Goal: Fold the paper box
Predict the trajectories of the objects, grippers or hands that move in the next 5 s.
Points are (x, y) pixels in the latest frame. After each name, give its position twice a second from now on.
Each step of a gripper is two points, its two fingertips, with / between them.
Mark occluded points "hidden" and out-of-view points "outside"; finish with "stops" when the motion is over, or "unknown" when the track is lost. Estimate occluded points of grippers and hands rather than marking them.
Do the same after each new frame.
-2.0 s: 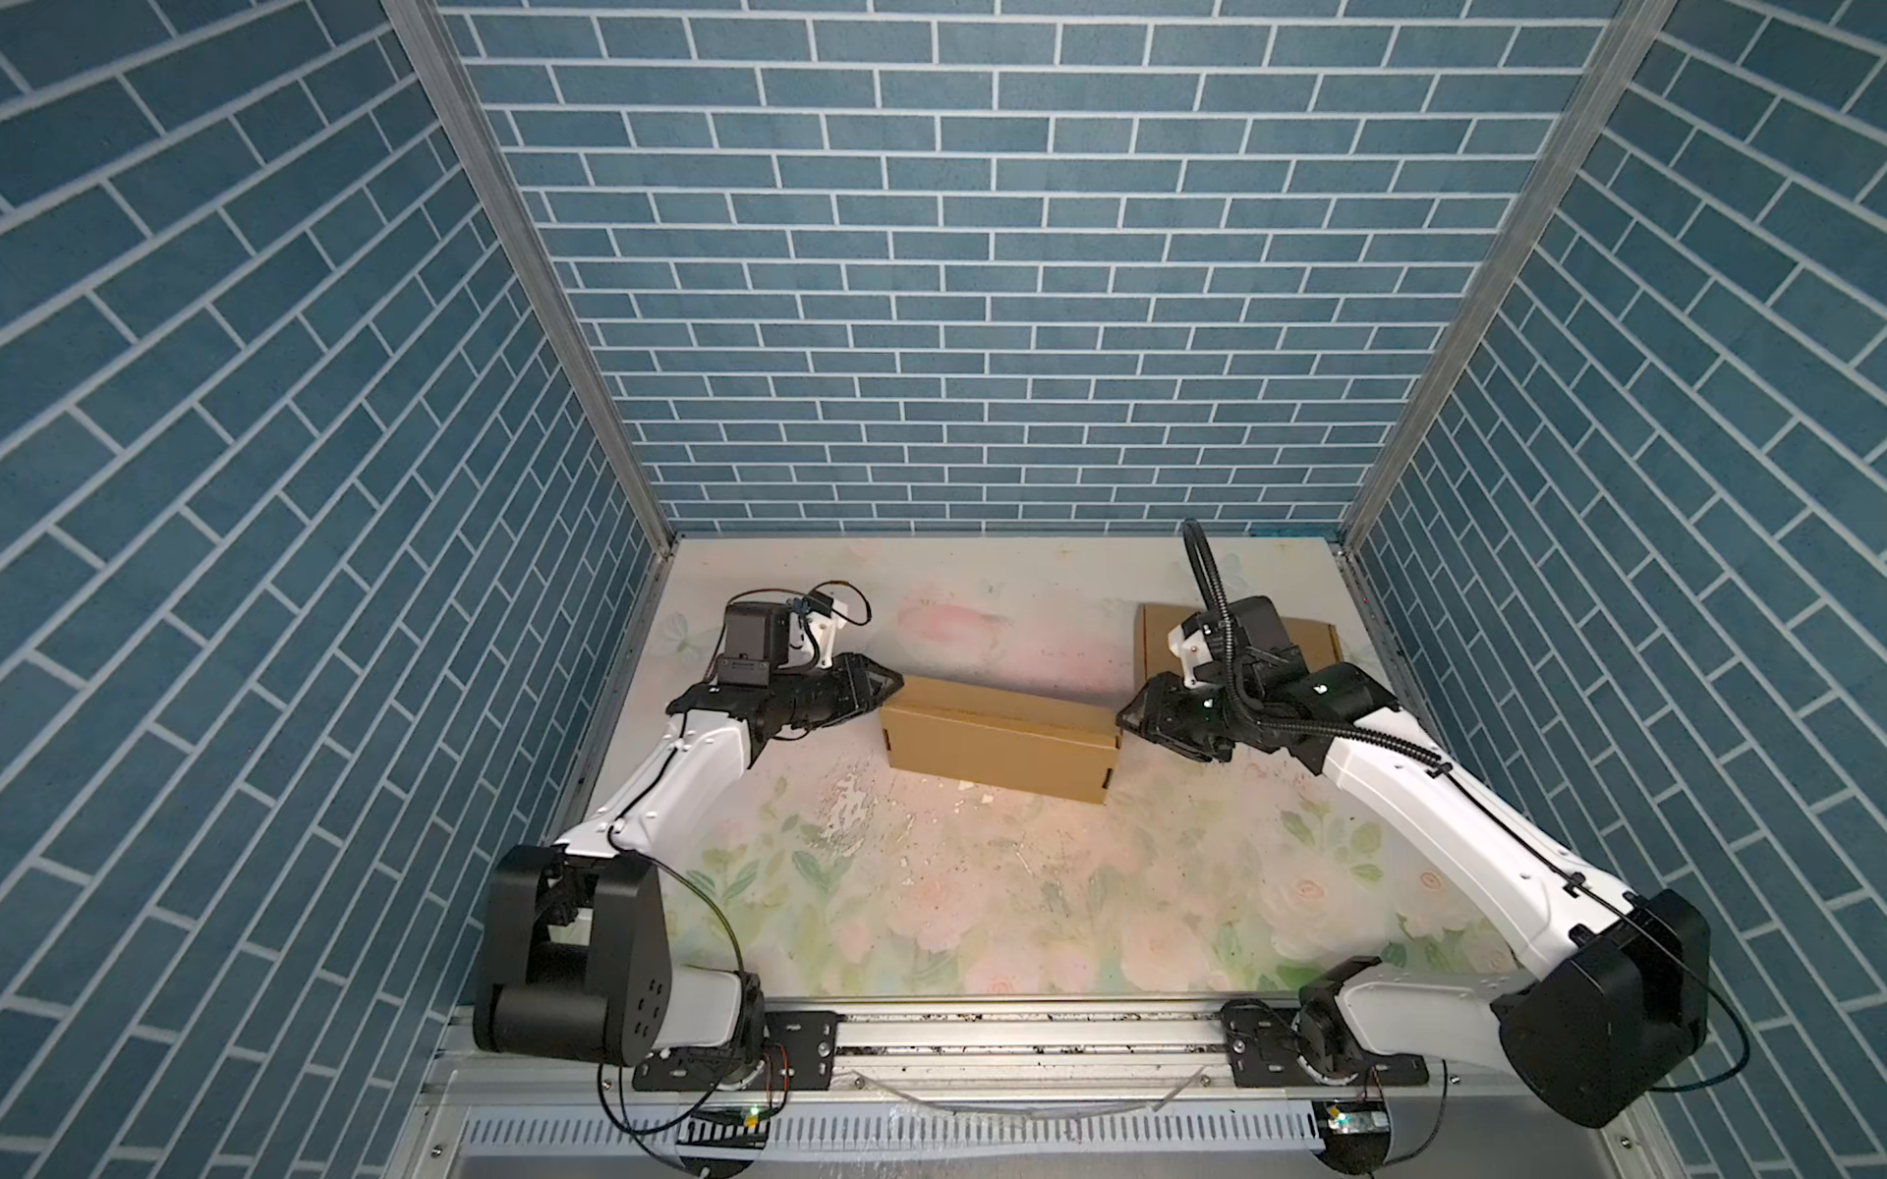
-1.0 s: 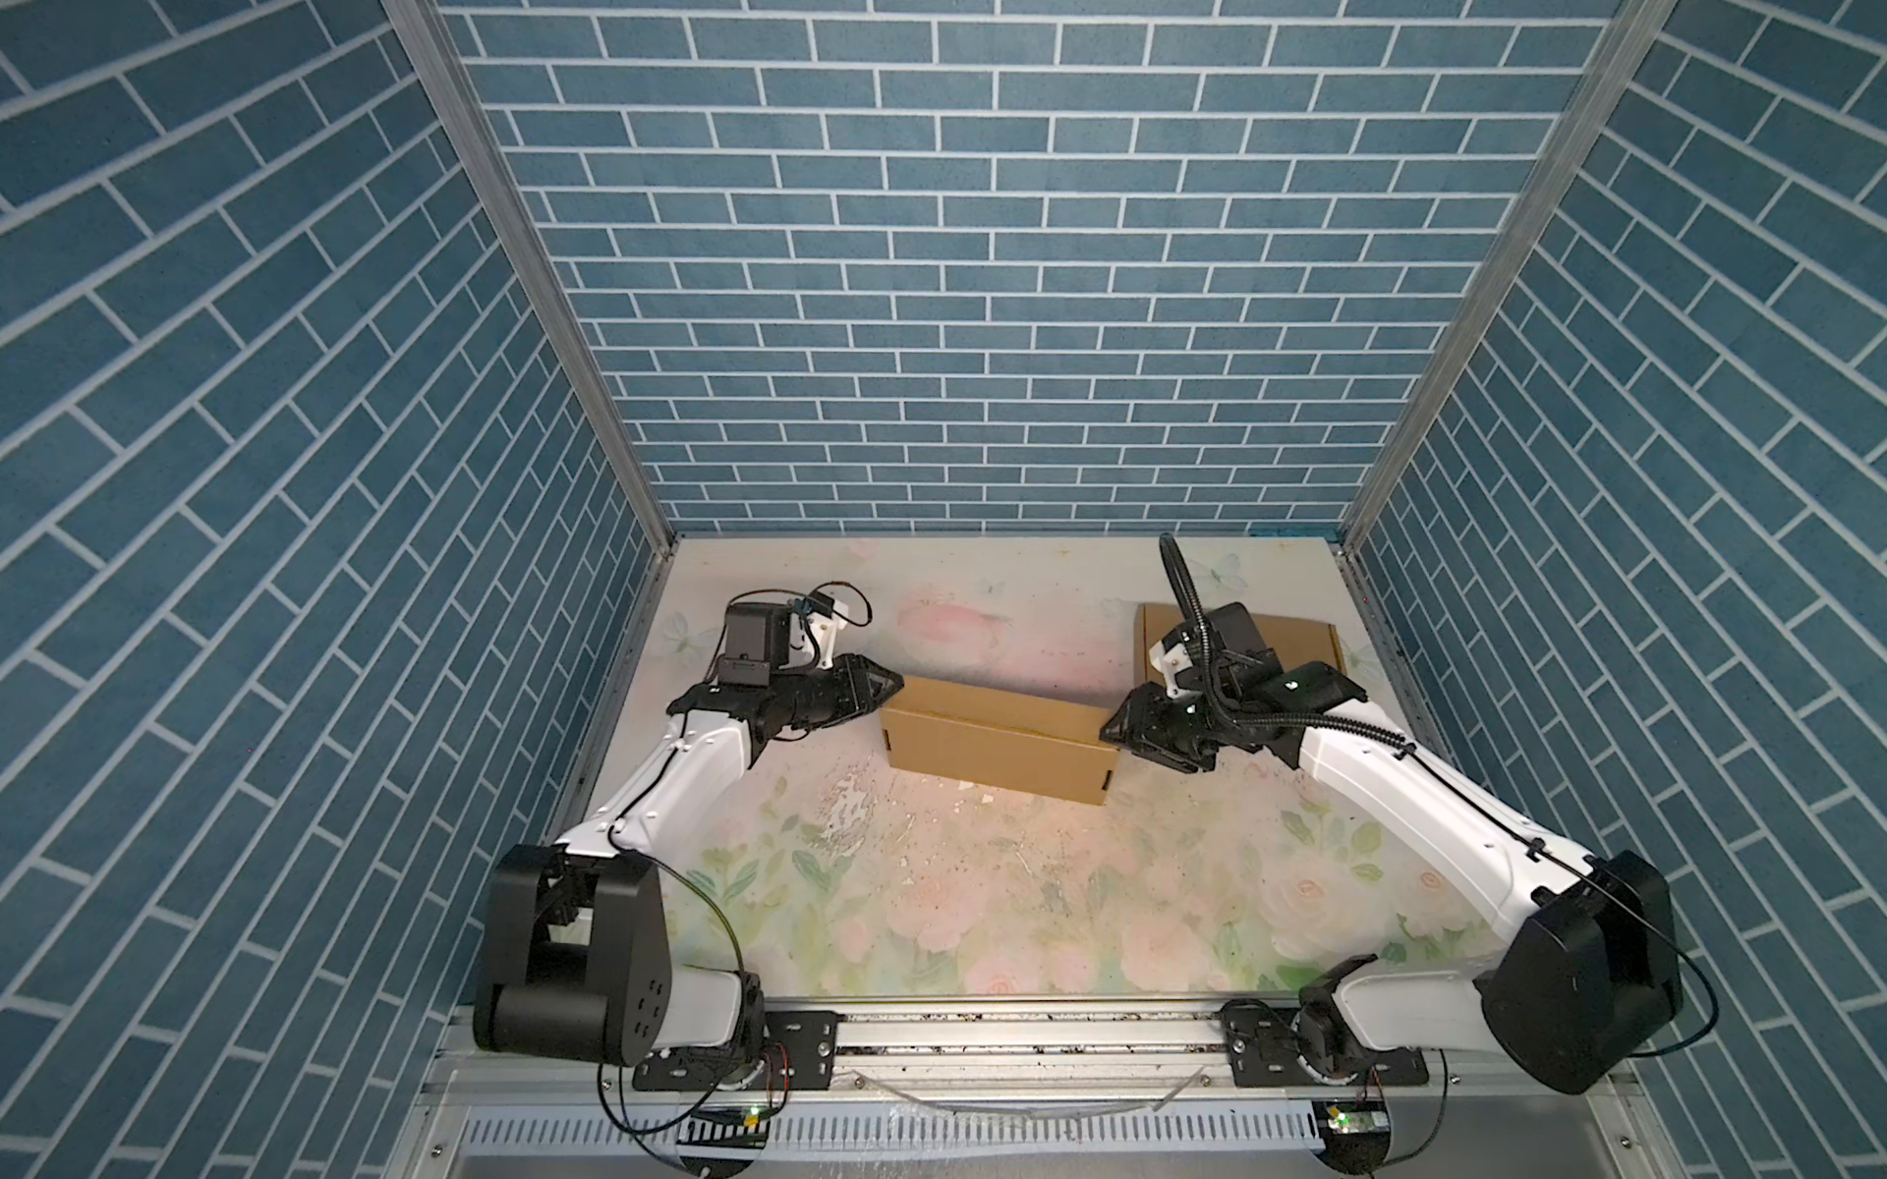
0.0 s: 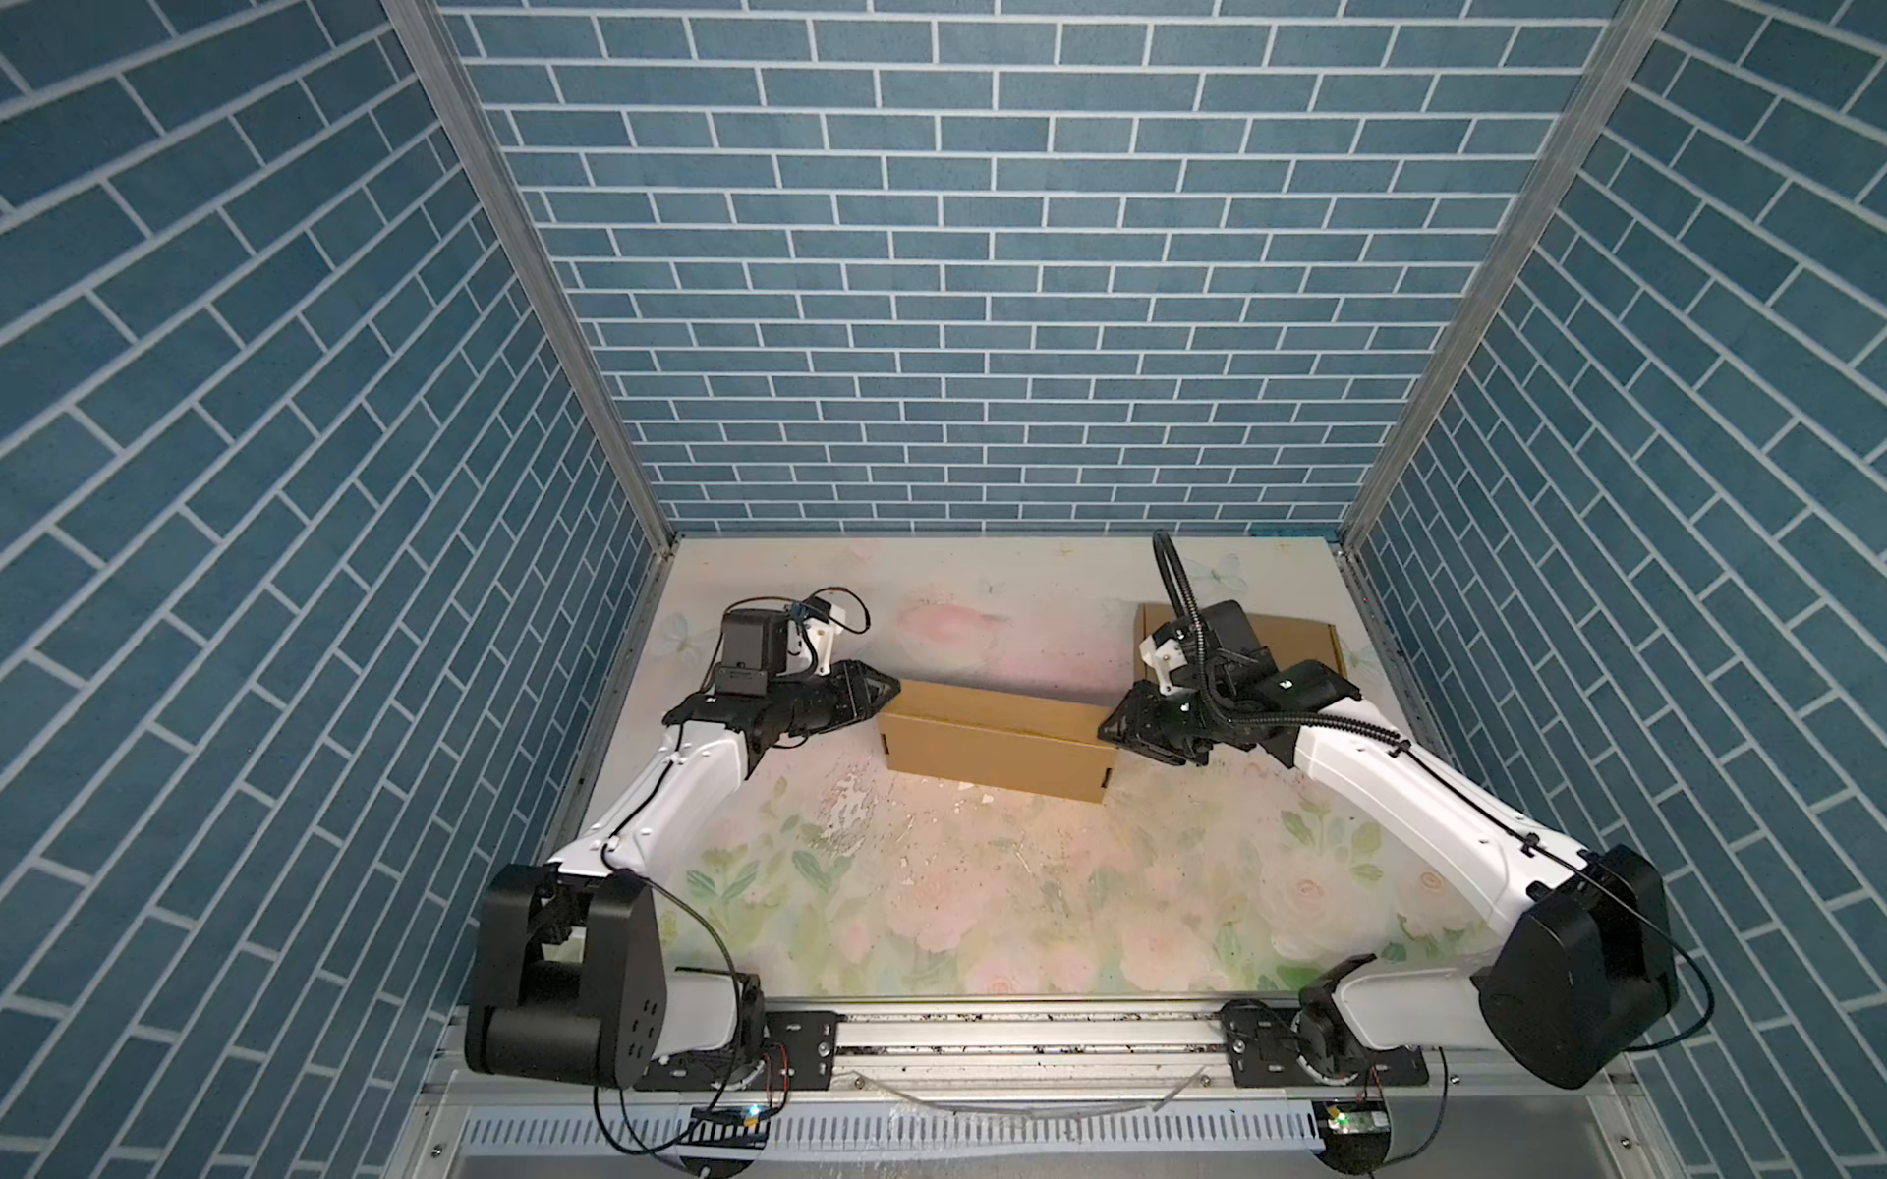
brown cardboard box: (1000, 740) (1000, 740) (997, 743) (988, 758) (984, 776) (987, 774) (1007, 718) (1014, 702) stops
robot's left gripper: (881, 694)/(898, 688) (881, 694)/(898, 688) (876, 707)/(897, 700) (861, 749)/(895, 737) (853, 774)/(893, 761) (878, 796)/(919, 785) (908, 710)/(946, 698) (866, 684)/(910, 671) (741, 691)/(820, 693) (713, 706)/(788, 698) (716, 699)/(790, 690)
robot's right gripper: (1101, 734)/(1120, 741) (1096, 734)/(1121, 743) (1094, 736)/(1115, 742) (1085, 775)/(1114, 776) (1088, 811)/(1134, 811) (1060, 774)/(1099, 782) (1075, 690)/(1111, 700) (1095, 683)/(1142, 690) (1282, 694)/(1346, 705) stops

